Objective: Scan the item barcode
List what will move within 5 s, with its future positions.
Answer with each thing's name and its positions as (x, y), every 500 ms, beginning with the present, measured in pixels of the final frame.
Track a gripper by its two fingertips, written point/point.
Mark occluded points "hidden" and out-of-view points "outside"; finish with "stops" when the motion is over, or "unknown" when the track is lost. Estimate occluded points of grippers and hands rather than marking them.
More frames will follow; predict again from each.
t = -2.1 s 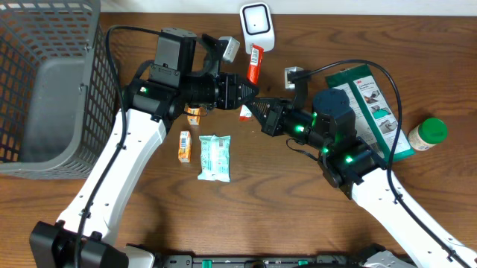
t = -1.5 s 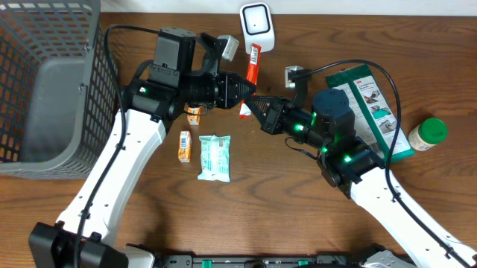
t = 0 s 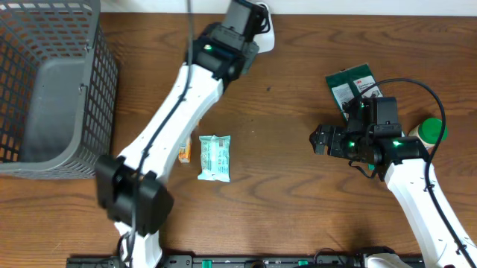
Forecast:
red stick sachet: hidden hidden hidden (253, 12) (258, 9) (260, 52) (329, 88) (365, 108) (368, 117) (371, 125) (371, 125)
robot's left gripper: (231, 39)/(232, 39) (241, 25)/(242, 26) (236, 31)/(237, 31) (231, 27)/(232, 28) (237, 25)/(238, 26) (259, 62)/(261, 62) (339, 96)/(340, 96) (358, 114)/(382, 119) (293, 102)/(323, 107) (173, 111)/(204, 110) (143, 115)/(174, 108)
robot's right gripper: (311, 137)/(344, 144) (313, 137)/(345, 143) (313, 137)/(345, 143) (313, 137)/(345, 144) (313, 137)/(345, 143) (319, 134)/(350, 141) (370, 105)/(399, 121) (366, 108)/(397, 123) (361, 110)/(391, 125) (302, 116)/(332, 117) (240, 139)/(267, 134)

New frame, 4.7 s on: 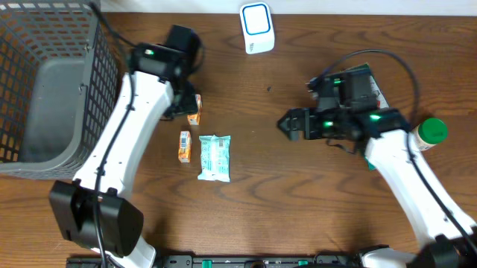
mint green wipes packet: (215, 158) (215, 158) (215, 158) (215, 158) (218, 150) (222, 143) (222, 144) (222, 144) (226, 146) (234, 146) (242, 145)
robot's left gripper: (149, 114)/(180, 109) (161, 117)/(182, 113) (177, 121)/(182, 120) (160, 111)/(170, 107) (160, 110)/(170, 107) (160, 110)/(170, 107) (164, 109)/(174, 106) (169, 109)/(180, 106) (169, 109)/(182, 106) (182, 110)/(194, 108) (196, 122)/(208, 121)
robot's right gripper: (276, 124)/(305, 123) (227, 151)/(251, 146) (227, 160)/(242, 158) (191, 170)/(203, 164) (198, 177)/(204, 173) (232, 170)/(237, 167) (249, 156)/(260, 152) (227, 138)/(240, 134) (239, 150)/(250, 146) (265, 139)/(277, 136) (270, 126)/(293, 125)

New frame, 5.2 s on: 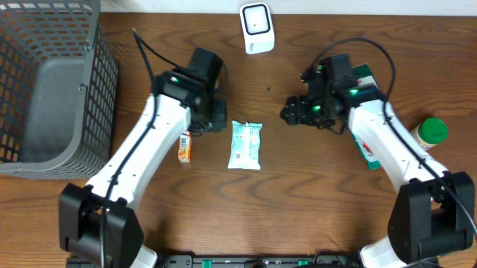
mint green wipes packet: (245, 145) (246, 145) (247, 145) (249, 145) (251, 147) (250, 147) (253, 147) (258, 146) stops
robot's left gripper: (210, 125)/(218, 124) (227, 140)/(229, 140) (227, 148)/(229, 147) (232, 146)/(234, 145) (234, 145)/(236, 145) (234, 146)/(236, 145) (231, 143)/(240, 142) (246, 141)/(252, 141) (250, 157)/(255, 157) stops
robot's right gripper: (282, 115)/(304, 117) (276, 120)/(297, 120) (264, 126)/(282, 125) (259, 133)/(270, 134) (249, 139)/(257, 139) (252, 140)/(254, 140) (261, 140)/(261, 140) (267, 137)/(269, 138) (263, 135)/(271, 138) (259, 132)/(268, 134) (256, 138)/(256, 138)

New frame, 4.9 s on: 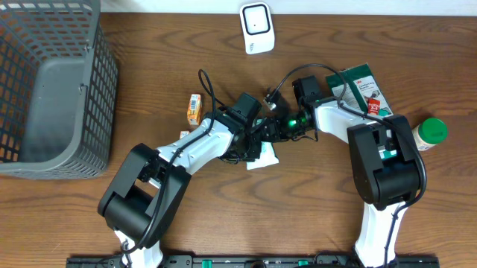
mint green wipes packet: (259, 144) (266, 144) (270, 139) (269, 128) (276, 108) (278, 97) (276, 94) (275, 94) (276, 97) (269, 98) (255, 103)
robot's left gripper: (249, 157)/(254, 157) (242, 152)/(247, 152) (219, 119)/(225, 119) (125, 112)/(131, 109) (93, 122)/(125, 104) (99, 120)/(131, 102) (106, 120)/(137, 103) (111, 121)/(141, 105) stops
robot's right gripper: (254, 138)/(257, 138) (266, 137)/(267, 137) (268, 140)/(269, 140) (265, 125)/(266, 125) (278, 98)/(279, 97) (275, 86)/(276, 85) (274, 87)/(276, 86) (275, 88)/(276, 87) (275, 90)/(276, 89) (267, 91)/(268, 91) (252, 99)/(253, 98)

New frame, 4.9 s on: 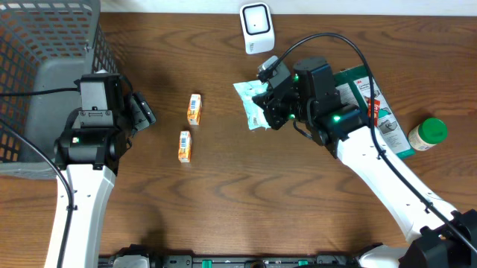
mint green wipes packet: (256, 103) (248, 103) (250, 64) (253, 26) hidden hidden hidden (237, 13) (238, 13) (241, 12) hidden
robot's right gripper: (255, 98)/(256, 97) (246, 98)/(247, 97) (248, 99)/(249, 98) (259, 54)/(260, 53) outside outside (241, 2)/(241, 1) (245, 11)/(246, 10) (246, 15)/(247, 14) (247, 12)/(248, 11) (268, 11)/(269, 9)

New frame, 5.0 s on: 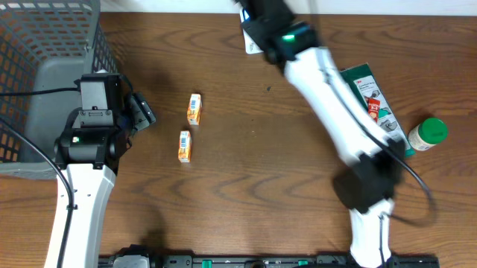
mint green wipes packet: hidden (340, 93) (341, 110) (352, 122) (361, 121) (364, 120) stops
robot's right gripper: (268, 11)/(269, 9) (325, 72)/(326, 71) (331, 101)/(332, 100) (353, 113)/(355, 112) (357, 113)/(362, 111) (348, 114)/(383, 104) (288, 83)/(316, 84) (226, 98)/(254, 99) (191, 116)/(215, 114) (191, 122)/(216, 120) (186, 106)/(209, 106)

